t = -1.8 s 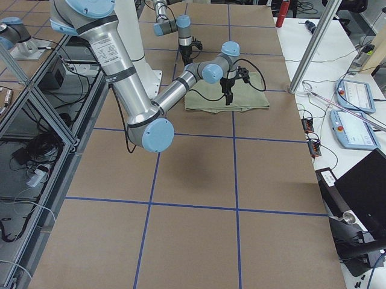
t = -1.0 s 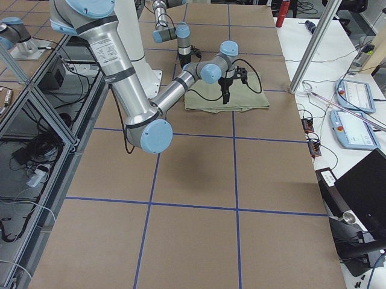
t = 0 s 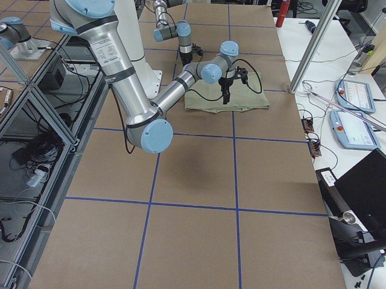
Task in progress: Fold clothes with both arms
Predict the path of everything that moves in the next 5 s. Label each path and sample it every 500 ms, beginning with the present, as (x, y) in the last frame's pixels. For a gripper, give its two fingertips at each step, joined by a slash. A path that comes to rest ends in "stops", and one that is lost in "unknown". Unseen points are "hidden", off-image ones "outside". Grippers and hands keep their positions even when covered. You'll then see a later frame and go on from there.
robot's left gripper: (188, 76)/(190, 79) (187, 76)/(190, 79) (187, 75)/(188, 75) (186, 73)/(186, 73) (184, 73)/(184, 73) stops
robot's right gripper: (223, 92)/(225, 104) (223, 92)/(225, 104) (222, 92)/(224, 104) (210, 90)/(209, 101) (194, 93)/(190, 102) (187, 95)/(182, 104) (187, 97)/(181, 106) (187, 100)/(181, 109) (186, 101)/(181, 108) (185, 102)/(183, 104) (185, 99)/(184, 99)

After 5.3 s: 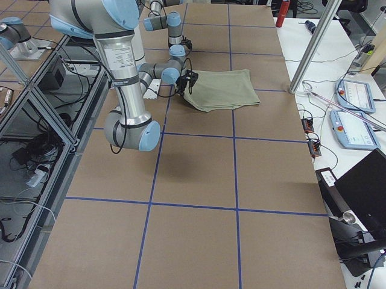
olive green shirt: (218, 89) (211, 87) (203, 85) (205, 84) (208, 85) (212, 85) (214, 85) stops
robot's left gripper: (177, 72)/(178, 72) (166, 61)/(166, 61) (166, 55)/(166, 55) (188, 54)/(188, 55) (206, 60)/(206, 60) (217, 63)/(217, 63) (235, 59)/(237, 62) (240, 52)/(244, 58) (239, 46)/(241, 52) stops
robot's right gripper: (183, 96)/(182, 96) (168, 84)/(168, 84) (168, 77)/(168, 78) (191, 75)/(191, 76) (208, 82)/(208, 82) (220, 83)/(219, 84) (237, 88)/(232, 94) (246, 86)/(238, 96) (238, 82)/(231, 92) (232, 86)/(226, 94) (230, 92)/(229, 94)

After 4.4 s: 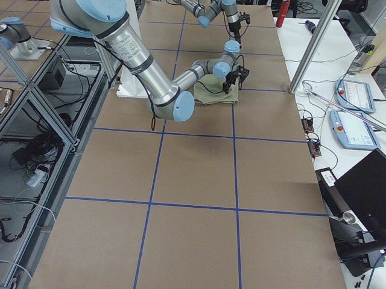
robot's left gripper: (239, 43)/(240, 49) (238, 43)/(240, 49) (238, 43)/(240, 49) (238, 43)/(240, 49) (238, 42)/(239, 47) (232, 30)/(232, 35) (228, 12)/(225, 18) outside/(223, 1) outside outside outside
robot's right gripper: (233, 84)/(227, 93) (231, 90)/(228, 95) (232, 93)/(232, 94) (236, 93)/(234, 95) (241, 86)/(234, 94) (236, 94)/(231, 105) (226, 118)/(224, 131) (217, 147)/(219, 163) (211, 162)/(213, 181) (210, 163)/(212, 182) (208, 165)/(209, 184)

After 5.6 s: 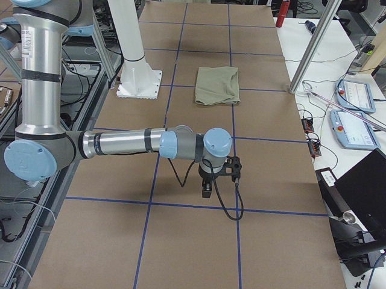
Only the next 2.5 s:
robot's right gripper: (206, 173)/(205, 193) (204, 179)/(202, 200) (207, 179)/(206, 201) stops

